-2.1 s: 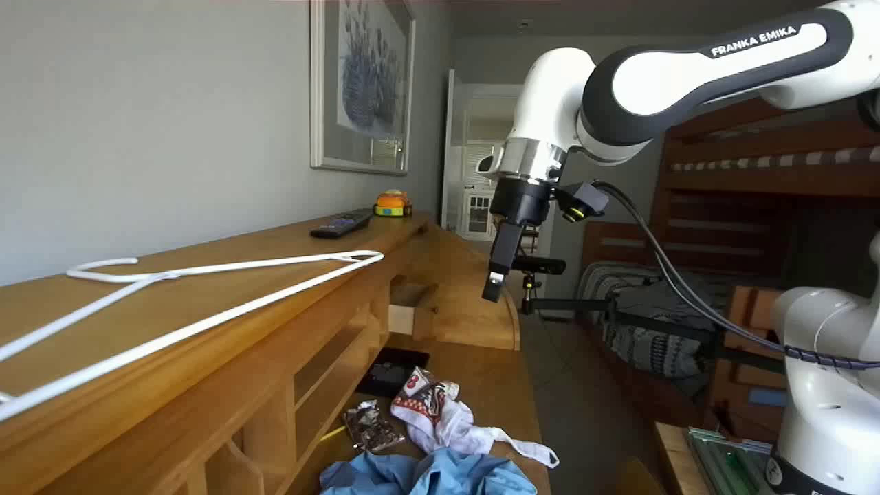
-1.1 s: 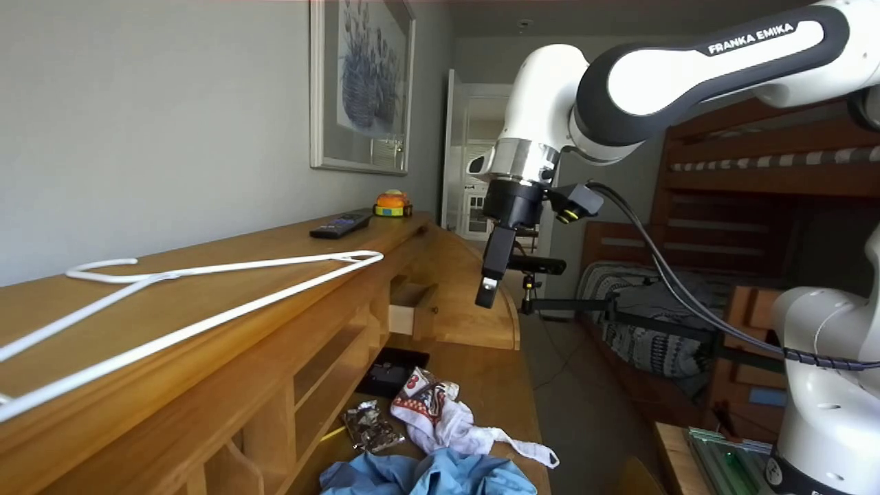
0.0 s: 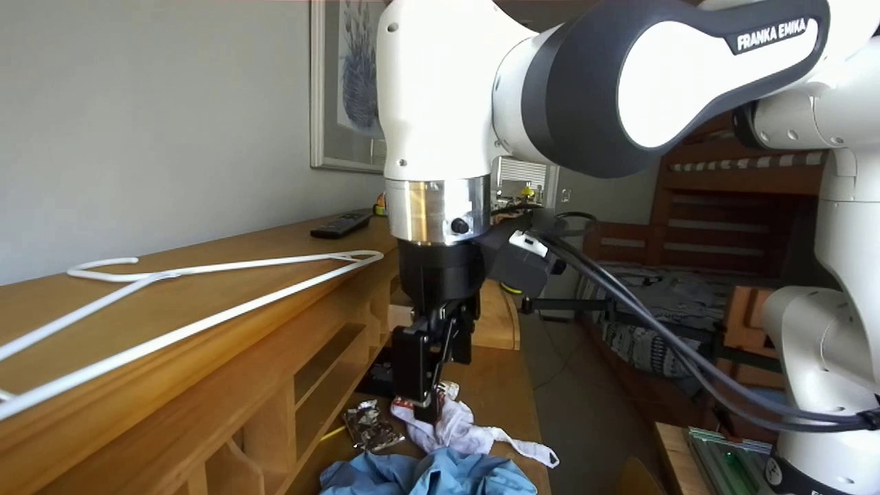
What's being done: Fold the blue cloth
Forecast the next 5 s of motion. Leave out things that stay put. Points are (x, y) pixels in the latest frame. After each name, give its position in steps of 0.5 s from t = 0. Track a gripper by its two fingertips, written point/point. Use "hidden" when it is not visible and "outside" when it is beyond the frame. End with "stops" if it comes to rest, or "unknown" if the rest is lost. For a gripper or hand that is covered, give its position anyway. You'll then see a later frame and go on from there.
gripper: (459, 359)/(426, 410) (413, 401)/(369, 464) (391, 441)/outside (394, 468)/outside outside outside outside outside outside outside outside

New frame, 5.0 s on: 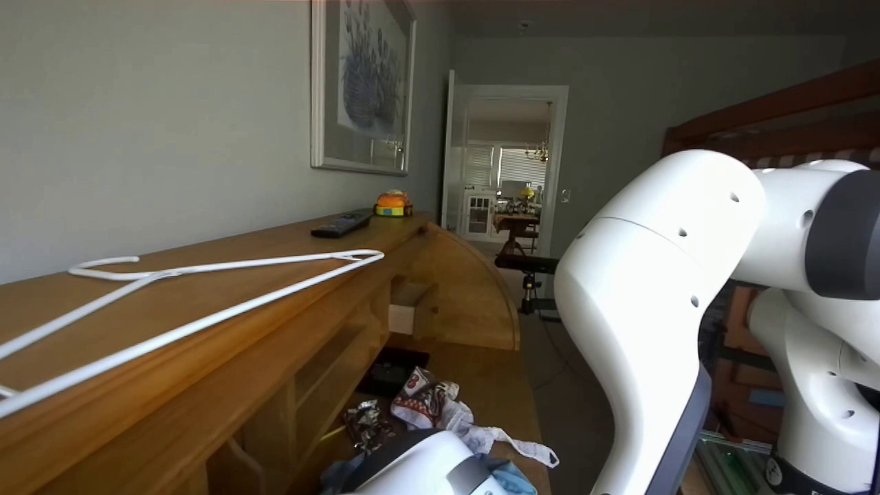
blue cloth: (426, 484) (426, 484) hidden hidden (484, 492) (523, 487) (525, 485) (531, 479) (532, 480) (530, 481) (507, 478)
gripper: outside outside outside outside outside (536, 466)/(536, 467) (530, 464)/(530, 464) (534, 456)/(533, 456) (519, 465)/(518, 465) (507, 480)/(506, 480) (492, 474)/(491, 475)

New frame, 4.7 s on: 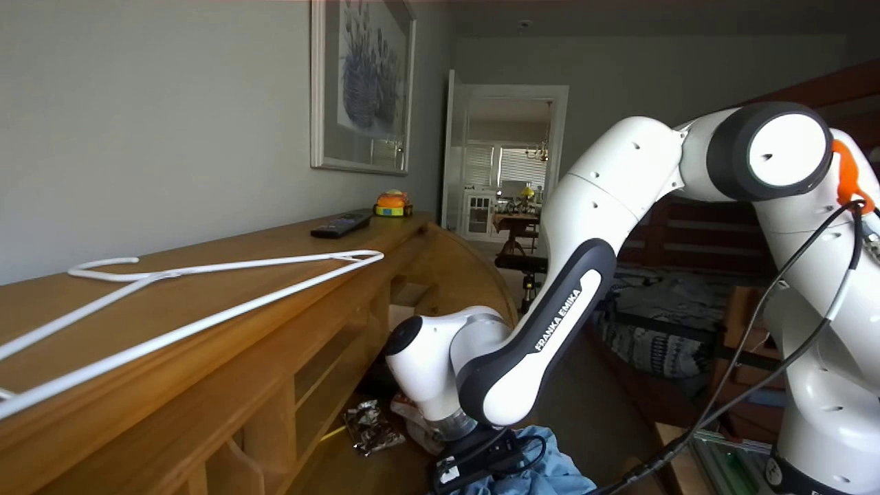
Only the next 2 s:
blue cloth: (523, 480) (493, 476) (459, 480) stops
gripper: (502, 480)/(501, 481) (480, 468)/(480, 468) (464, 468)/(453, 470) (499, 451)/(461, 461) (533, 408)/(483, 425)

